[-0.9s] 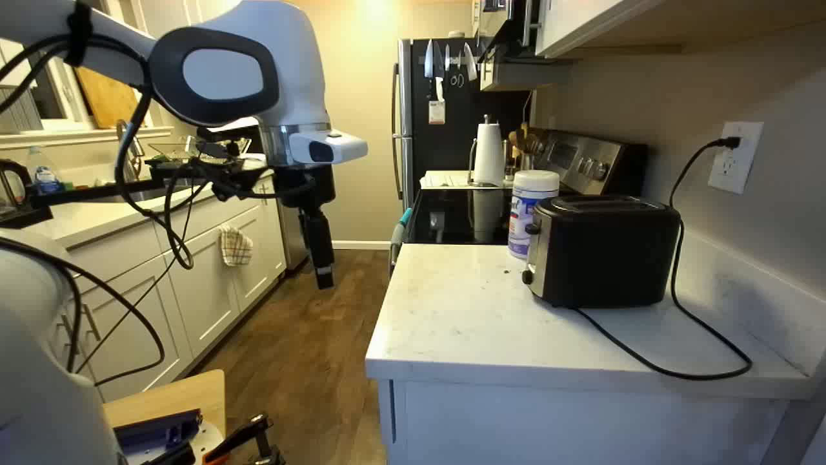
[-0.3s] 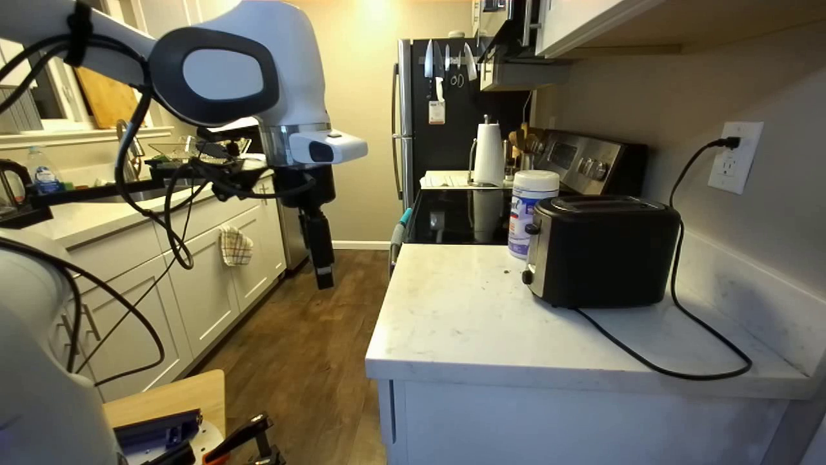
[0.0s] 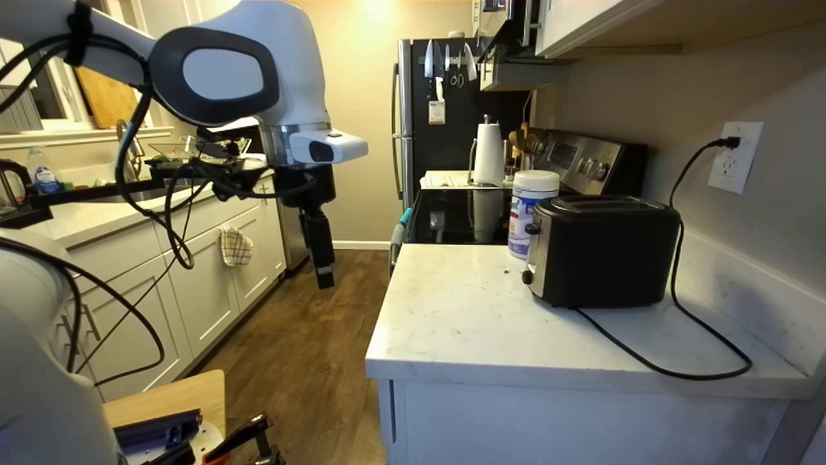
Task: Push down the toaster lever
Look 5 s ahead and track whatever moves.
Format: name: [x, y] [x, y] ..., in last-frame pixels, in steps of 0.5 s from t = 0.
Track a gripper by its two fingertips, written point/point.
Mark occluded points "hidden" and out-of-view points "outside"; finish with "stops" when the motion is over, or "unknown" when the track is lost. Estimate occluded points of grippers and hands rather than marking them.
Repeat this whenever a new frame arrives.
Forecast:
black toaster lever: [532, 229] [532, 229] [532, 229] [532, 229] [532, 229] [532, 229] [532, 229] [532, 236] [530, 250] [528, 260] [527, 262]
gripper: [327, 287]/[320, 265] [383, 279]/[373, 252] [445, 265]/[433, 237] [485, 237]/[472, 211] [510, 223]/[499, 202] [520, 216]/[516, 207] [526, 218]/[526, 218] [532, 231]/[532, 230] [531, 247]/[531, 246] [530, 260]/[530, 260] [530, 260]/[530, 260]

